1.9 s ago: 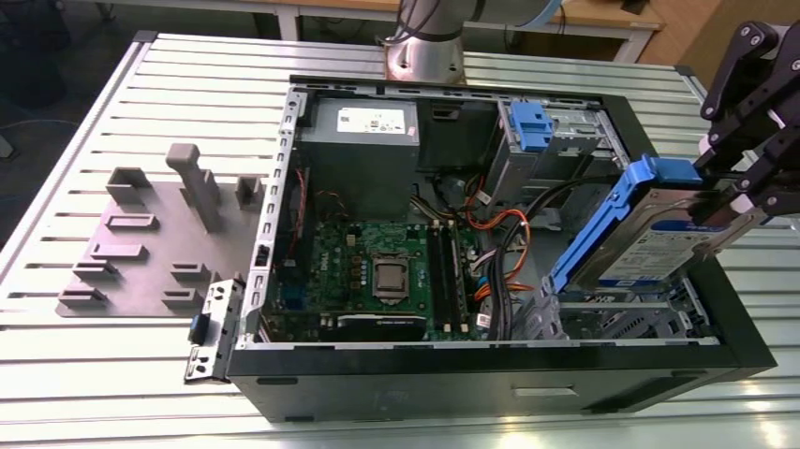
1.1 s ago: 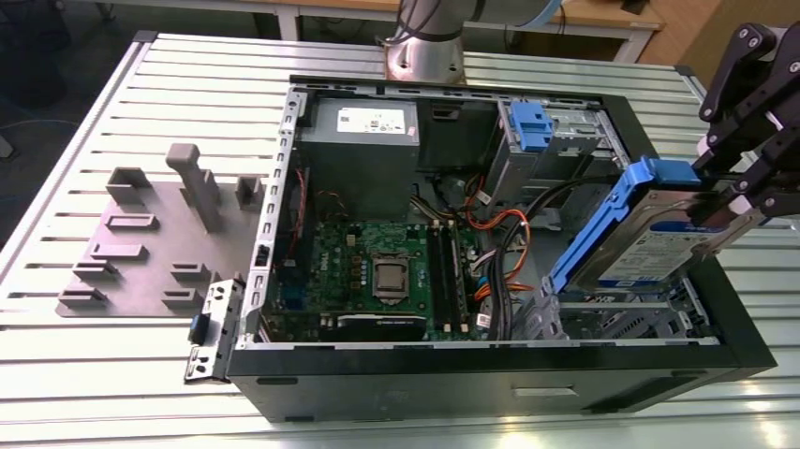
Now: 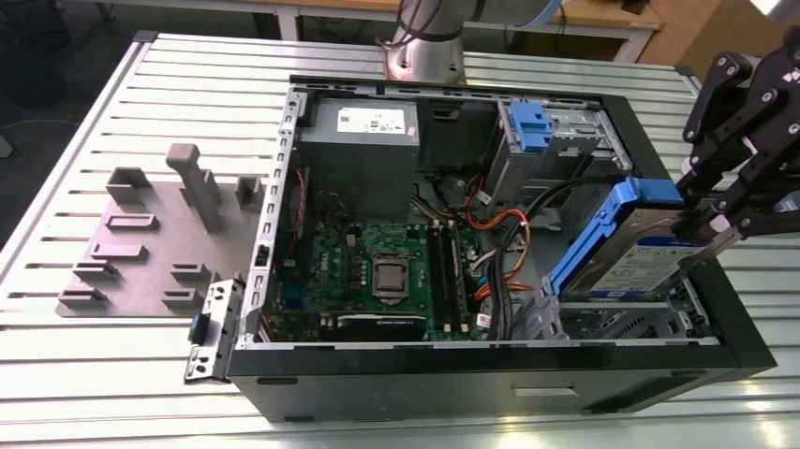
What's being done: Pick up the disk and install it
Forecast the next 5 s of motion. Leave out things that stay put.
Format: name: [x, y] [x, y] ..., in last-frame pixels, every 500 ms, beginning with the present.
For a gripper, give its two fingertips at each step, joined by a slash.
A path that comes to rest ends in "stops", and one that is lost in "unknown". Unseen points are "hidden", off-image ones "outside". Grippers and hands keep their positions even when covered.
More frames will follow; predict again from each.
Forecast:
hard disk in blue caddy: [638, 244] [632, 250] [627, 256] [622, 262] [617, 268] [612, 273] [608, 278] [603, 284] [599, 288] [596, 292] [589, 300]
gripper: [675, 204]/[690, 232] [668, 211]/[682, 239] [662, 219]/[675, 246] [656, 226]/[668, 253] [650, 232]/[662, 259] [644, 239]/[655, 265] [636, 247]/[647, 273] [631, 253]/[641, 279] [626, 259]/[636, 285] stops

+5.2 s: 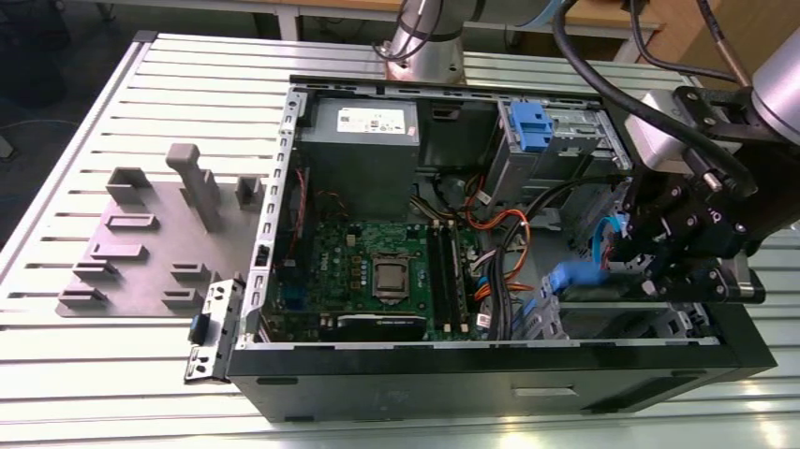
gripper: [622, 263]/[633, 290] [620, 260]/[633, 293] [620, 261]/[632, 294] [620, 260]/[632, 293] [620, 260]/[632, 293] [619, 261]/[632, 294] [619, 261]/[631, 294] [619, 261]/[631, 294] [621, 259]/[634, 291] [628, 251]/[641, 285] [632, 246]/[646, 279]

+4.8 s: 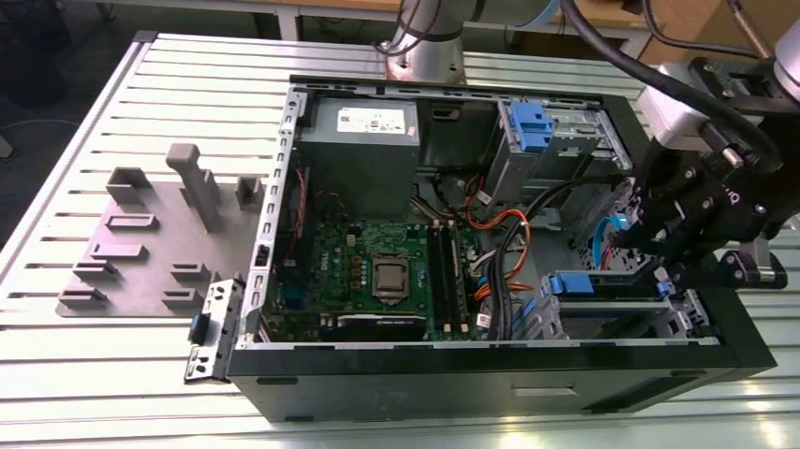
gripper: [632, 247]/[645, 281] [630, 240]/[643, 273] [625, 230]/[638, 262] [624, 226]/[636, 257] [629, 217]/[643, 249] [632, 216]/[645, 247] [631, 220]/[645, 251] [627, 224]/[639, 255] [624, 228]/[636, 258] [624, 228]/[635, 258] [626, 236]/[632, 251]

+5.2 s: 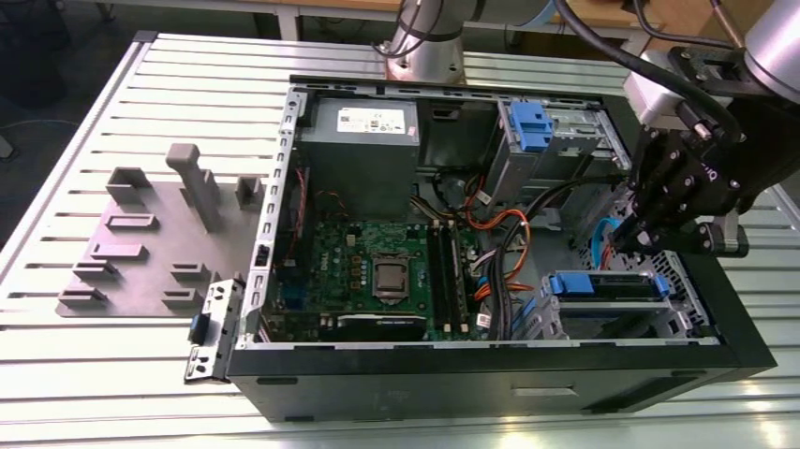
gripper: [628, 240]/[630, 247] [628, 240]/[630, 246] [628, 243]/[630, 249] [628, 248]/[630, 254] [626, 252]/[628, 258] [625, 259]/[627, 265] [625, 265]/[628, 271] stops

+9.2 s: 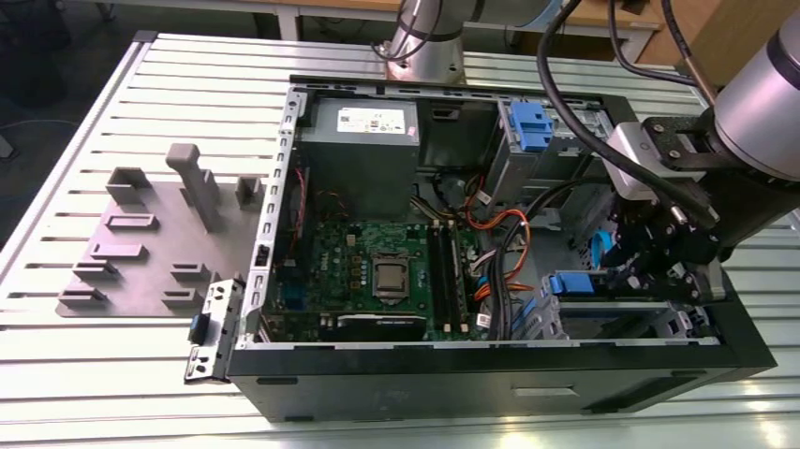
gripper: [615, 269]/[622, 284] [614, 264]/[624, 289] [618, 259]/[629, 284] [621, 258]/[632, 283] [630, 258]/[642, 283] stops

